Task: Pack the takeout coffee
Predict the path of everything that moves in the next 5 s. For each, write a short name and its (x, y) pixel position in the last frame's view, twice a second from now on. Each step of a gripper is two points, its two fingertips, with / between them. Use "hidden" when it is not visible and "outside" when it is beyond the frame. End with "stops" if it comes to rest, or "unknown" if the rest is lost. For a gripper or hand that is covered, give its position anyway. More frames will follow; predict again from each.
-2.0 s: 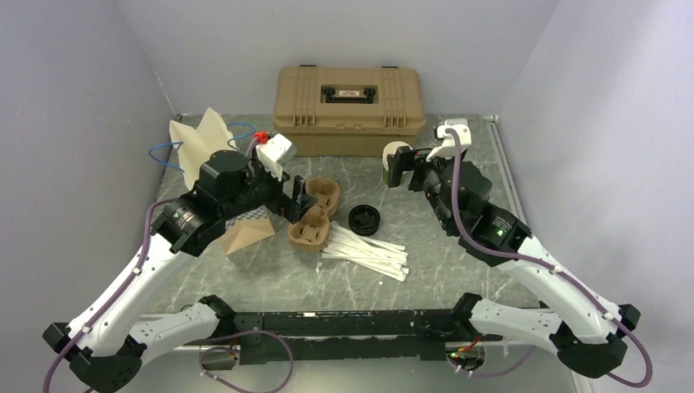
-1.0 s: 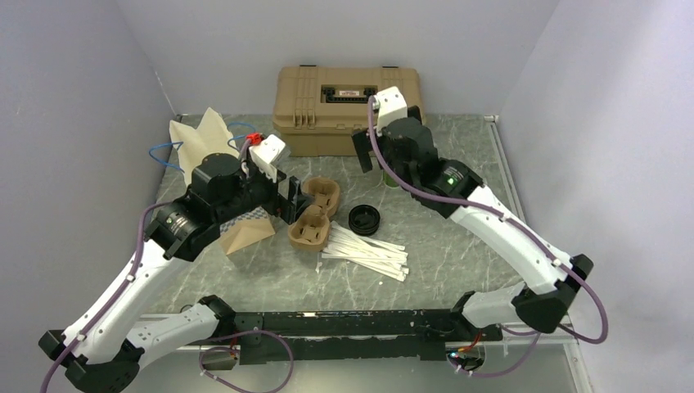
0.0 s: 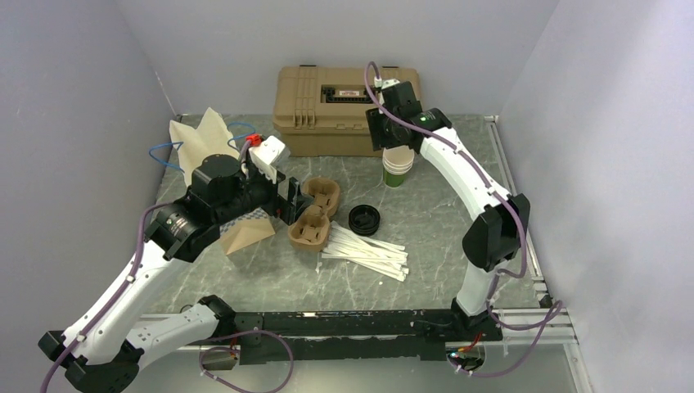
robot's left gripper: (286, 177)/(313, 198) (287, 176)/(314, 198) (286, 176)/(314, 198) (286, 177)/(313, 198) (286, 176)/(313, 198) (285, 177)/(313, 199) (286, 177)/(313, 199) (312, 182)/(338, 192) (336, 178)/(362, 178) (358, 164)/(381, 160) (366, 171)/(386, 164)
robot's right gripper: (375, 144)/(392, 140) (377, 154)/(389, 151) (381, 157)/(388, 155) (383, 157)/(386, 156) (386, 156)/(386, 156) (390, 152)/(390, 152) (389, 149)/(389, 149) (390, 152)/(390, 152) (391, 157)/(392, 157) stops

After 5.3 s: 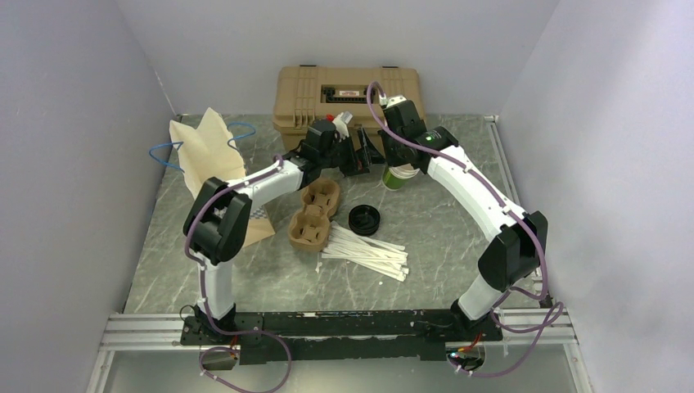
white paper cup: (401, 170) (401, 170) (401, 170) (399, 174) (398, 177) (399, 173) (397, 159) (377, 183) (351, 222) (341, 258) hidden
robot's left gripper: (369, 171)/(388, 163) (373, 171)/(390, 163) (373, 172)/(390, 163) (374, 172)/(391, 163) (374, 173)/(391, 164) (370, 174)/(388, 167) (362, 163)/(382, 160) (322, 153)/(350, 159) (300, 162)/(326, 179) (286, 174)/(313, 193) (282, 169)/(310, 188)
robot's right gripper: (393, 158)/(394, 158) (393, 158)/(393, 158) (393, 158)/(393, 158) (393, 159)/(393, 159) (392, 160)/(392, 160) (393, 156)/(393, 156) (395, 143)/(396, 143) (376, 163)/(376, 163) (353, 226)/(353, 226) (338, 265)/(338, 265) (328, 274)/(328, 274)

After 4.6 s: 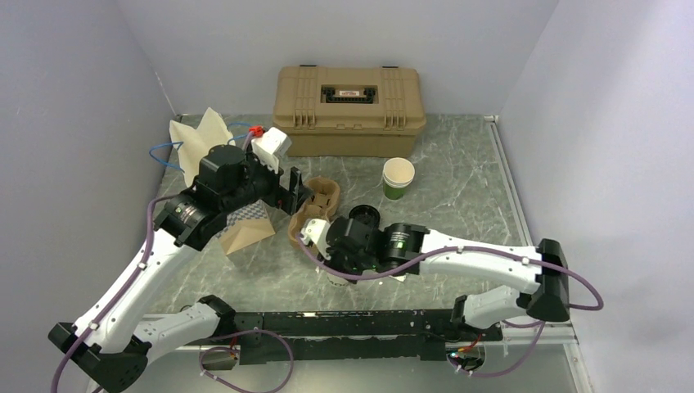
white paper cup: (339, 266) hidden hidden hidden hidden hidden (326, 279) stops
robot's right gripper: (336, 270)/(336, 270) (327, 274)/(327, 273) (325, 277)/(326, 276) (324, 281)/(326, 274) (332, 257)/(340, 243) (354, 228)/(365, 218) (351, 229)/(360, 222) (350, 226)/(358, 221) stops

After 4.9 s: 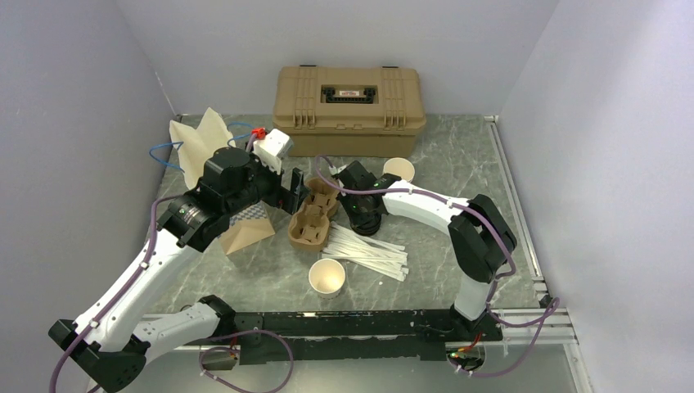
black plastic cup lid: (367, 219) (365, 210) (368, 187) (373, 176) (372, 184) (366, 188) (349, 185) (342, 183) stops
robot's left gripper: (281, 171)/(310, 189) (281, 171)/(310, 189) (286, 173)/(314, 191) (304, 177)/(329, 191) (325, 183)/(339, 195) (333, 183)/(331, 208) (335, 184)/(331, 210) (337, 182)/(332, 208) stops
robot's right gripper: (353, 223)/(355, 222) (354, 212)/(356, 211) (358, 192)/(359, 191) (363, 188)/(364, 187) (367, 200)/(367, 198) (365, 205)/(365, 203) (352, 201)/(352, 199) (346, 199)/(346, 196) (344, 200)/(343, 197) stops

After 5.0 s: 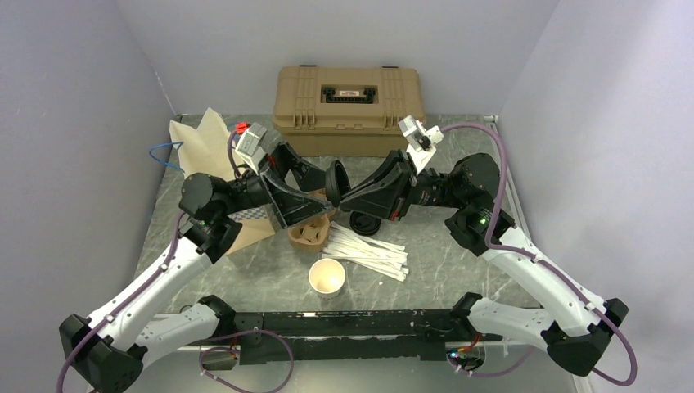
black plastic cup lid: (337, 183) (339, 182) (339, 182) (337, 185) (335, 188) (333, 191) (323, 209) (322, 249) (323, 267) (326, 271) (326, 274)
robot's left gripper: (338, 180)/(333, 204) (340, 180)/(337, 199) (341, 180)/(336, 198) (341, 180)/(336, 198) (340, 182)/(336, 200) (327, 184)/(333, 201) (312, 205)/(327, 215) (309, 240)/(331, 253) (311, 256)/(334, 270) (315, 260)/(337, 274) (312, 265)/(334, 279)
robot's right gripper: (340, 200)/(339, 198) (340, 200)/(340, 198) (342, 201)/(342, 198) (342, 202)/(342, 198) (350, 212)/(350, 186) (373, 211)/(383, 186) (378, 210)/(396, 196) (385, 221)/(404, 212) (388, 227)/(407, 220) (392, 229)/(412, 224) (392, 230)/(412, 225)

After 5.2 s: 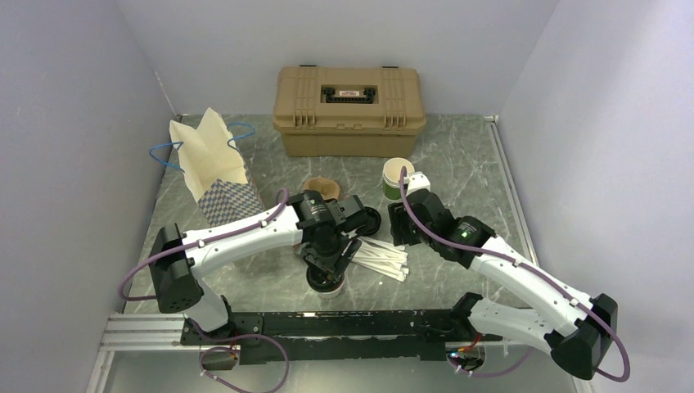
robot's left gripper: (313, 266)/(335, 280) (314, 268)/(336, 282) (315, 269)/(337, 283) (316, 270)/(337, 284) (316, 268)/(340, 283) (316, 265)/(342, 282) (323, 258)/(350, 275) (306, 250)/(330, 263) (294, 257)/(315, 265) (300, 261)/(316, 265) (306, 268)/(320, 271)
robot's right gripper: (393, 230)/(412, 225) (394, 231)/(413, 226) (396, 231)/(415, 226) (397, 232)/(417, 227) (398, 231)/(418, 227) (398, 231)/(419, 227) (396, 233)/(416, 228) (385, 245)/(396, 240) (360, 269)/(369, 261) (345, 260)/(353, 254) (340, 266)/(346, 260)

